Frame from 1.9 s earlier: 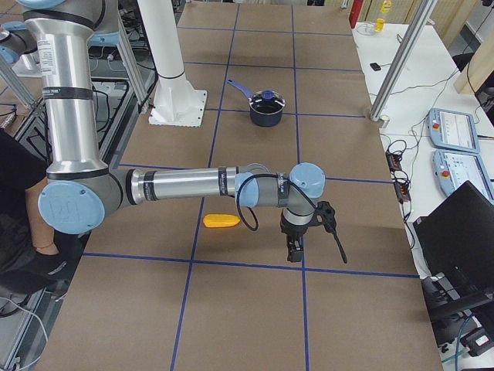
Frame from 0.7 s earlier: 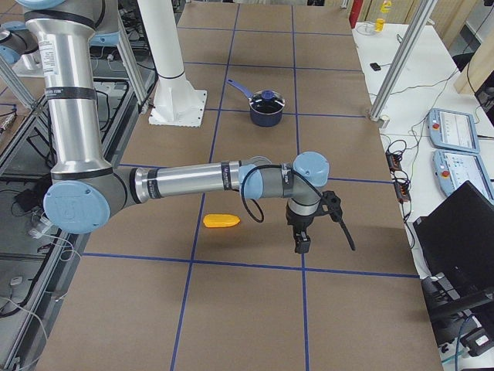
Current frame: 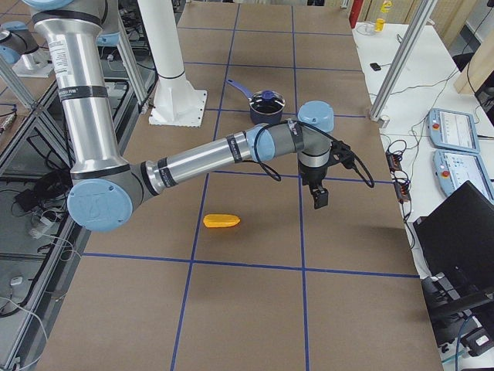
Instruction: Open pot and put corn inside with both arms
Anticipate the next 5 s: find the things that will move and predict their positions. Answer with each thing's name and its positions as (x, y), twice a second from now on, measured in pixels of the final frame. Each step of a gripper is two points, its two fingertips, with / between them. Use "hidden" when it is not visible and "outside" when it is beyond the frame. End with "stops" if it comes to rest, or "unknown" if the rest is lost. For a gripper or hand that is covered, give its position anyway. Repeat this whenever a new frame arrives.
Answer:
glass lid with blue knob: (267, 100) (267, 100) (267, 100) (267, 100) (267, 100) (267, 99) (269, 86) (271, 73) (271, 62) (270, 50) (269, 39)
robot's left gripper: outside (290, 20)/(287, 25) (280, 49)/(277, 56) (268, 73)/(266, 82) (269, 86)/(268, 97) (268, 92)/(267, 104) (268, 93)/(266, 102) (271, 72)/(268, 79) (282, 43)/(277, 49) (279, 28)/(273, 32) (270, 30)/(264, 34)

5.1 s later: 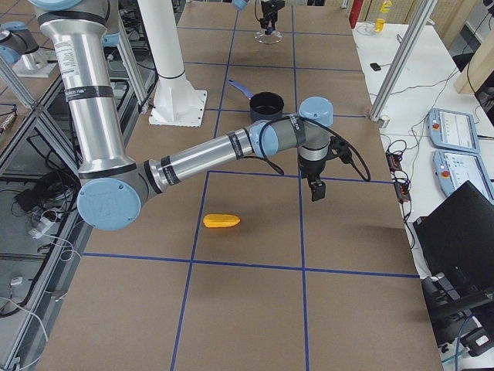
yellow corn cob: (222, 221) (222, 221) (222, 221) (222, 221) (222, 221) (222, 221) (222, 221) (222, 220) (229, 211) (254, 181) (274, 144)
robot's left gripper: (270, 32)/(264, 36) (269, 37)/(263, 41) (270, 36)/(262, 42) (278, 18)/(271, 23) outside/(275, 1) outside outside outside outside outside outside
robot's right gripper: (304, 178)/(314, 199) (304, 179)/(314, 199) (304, 178)/(314, 199) (302, 170)/(309, 191) (285, 158)/(288, 178) (252, 178)/(252, 198) (234, 202)/(233, 221) (226, 214)/(226, 230) (227, 211)/(228, 219) (250, 185)/(250, 194) (281, 141)/(282, 149)

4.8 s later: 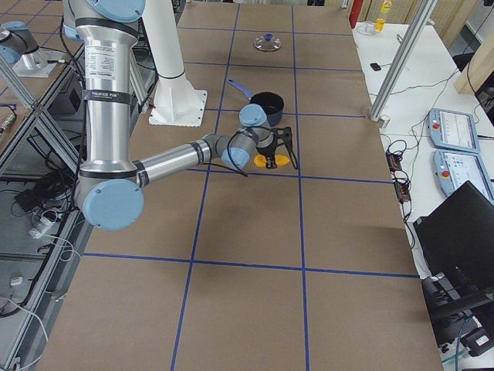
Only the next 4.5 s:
yellow corn cob: (271, 161) (280, 112) (273, 105) (268, 106) (266, 109) stops
robot's right gripper: (274, 158)/(274, 167) (285, 112)/(284, 119) (279, 93)/(278, 100) (280, 85)/(277, 99) (304, 95)/(304, 110) (324, 146)/(330, 163) (307, 204)/(316, 226) (281, 235)/(287, 261) (271, 243)/(275, 270) (272, 243)/(276, 270)

